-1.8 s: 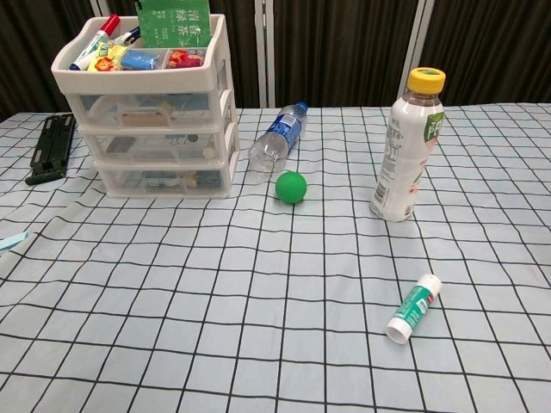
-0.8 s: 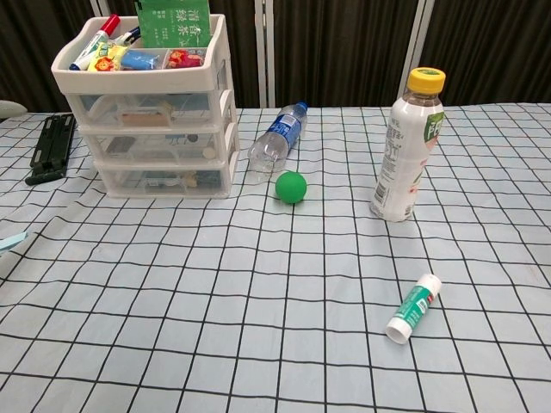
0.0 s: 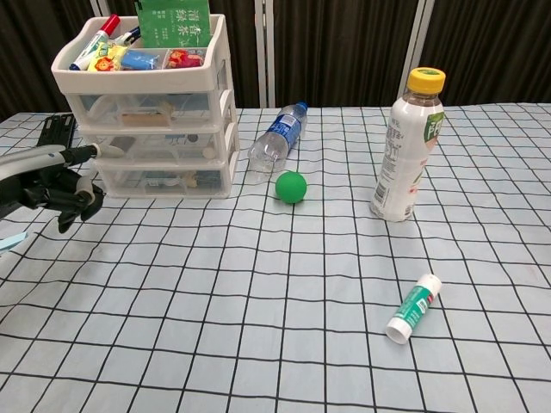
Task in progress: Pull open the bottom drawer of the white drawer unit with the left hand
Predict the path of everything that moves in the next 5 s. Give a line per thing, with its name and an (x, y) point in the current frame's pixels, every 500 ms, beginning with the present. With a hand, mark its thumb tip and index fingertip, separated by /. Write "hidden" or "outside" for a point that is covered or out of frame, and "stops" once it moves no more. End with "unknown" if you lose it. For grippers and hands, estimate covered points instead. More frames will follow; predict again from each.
five-fingered robot hand: (93, 171)/(125, 154) (121, 175)/(150, 155) (136, 180)/(166, 160) (147, 176)/(177, 157) (151, 174)/(182, 166) (140, 177)/(177, 175) (129, 178)/(165, 170) (132, 179)/(163, 165) (141, 179)/(173, 164) (149, 179)/(181, 163) (155, 179)/(186, 162)

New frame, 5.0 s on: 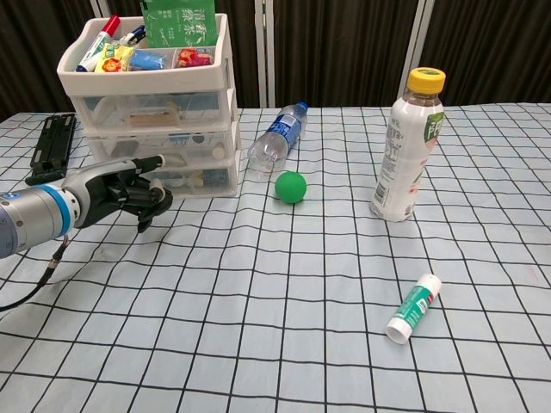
clear plastic drawer: (162, 144) (165, 145) (168, 150) (170, 155) (170, 155) (170, 155) (170, 161) (170, 169) (170, 182) (168, 188) (163, 190)
blue binder clip: (179, 138) (182, 138) (184, 142) (185, 147) (185, 147) (185, 147) (185, 153) (184, 160) (182, 172) (181, 177) (179, 178)
five-fingered robot hand: (155, 179)/(186, 162) (162, 182)/(193, 166) (158, 185)/(194, 181) (134, 184)/(178, 186) (103, 165)/(150, 141) (80, 154)/(123, 130) (81, 160)/(117, 155) (89, 169)/(115, 186) (85, 177)/(109, 200) (81, 187)/(106, 211) (82, 206)/(108, 207)

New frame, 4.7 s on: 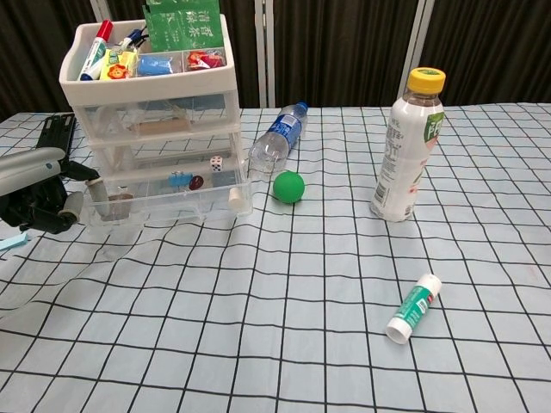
clear plastic drawer: (167, 189) (160, 190) (156, 190) (156, 190) (159, 192) (163, 193) stops
five-fingered robot hand: (79, 192)/(105, 215) (84, 216)/(109, 201) (81, 225)/(106, 185) (62, 230)/(96, 181) (63, 243)/(92, 207) (65, 244)/(98, 203) (63, 228)/(99, 180) (56, 158)/(87, 122) (98, 135)/(111, 121) (131, 152)/(146, 142) (150, 160)/(161, 148)

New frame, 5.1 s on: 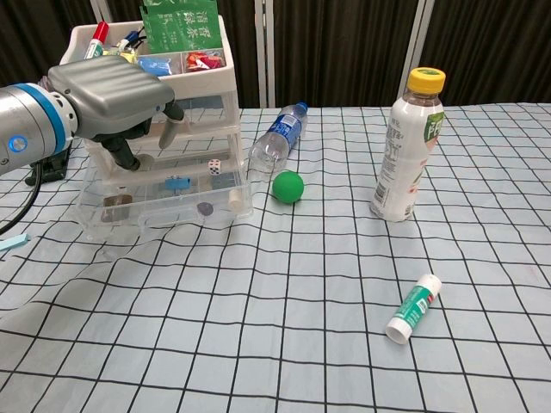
blue binder clip: (177, 183) (177, 183) (177, 183) (177, 183) (177, 183) (177, 183) (177, 183) (168, 173) (130, 153) (39, 147) (39, 213)
five-fingered robot hand: (153, 160)/(163, 148) (158, 177)/(177, 157) (159, 186)/(174, 168) (161, 189)/(175, 172) (165, 191)/(178, 176) (172, 188)/(182, 178) (177, 181)/(182, 179) (168, 166)/(173, 168) (127, 145)/(133, 146) (27, 129)/(35, 125) (0, 151)/(22, 123)

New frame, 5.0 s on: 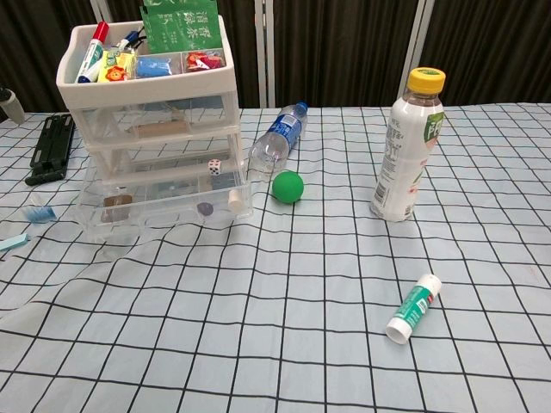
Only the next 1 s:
blue binder clip: (39, 213) (80, 200) (80, 200)
robot's left hand: (7, 145) outside outside

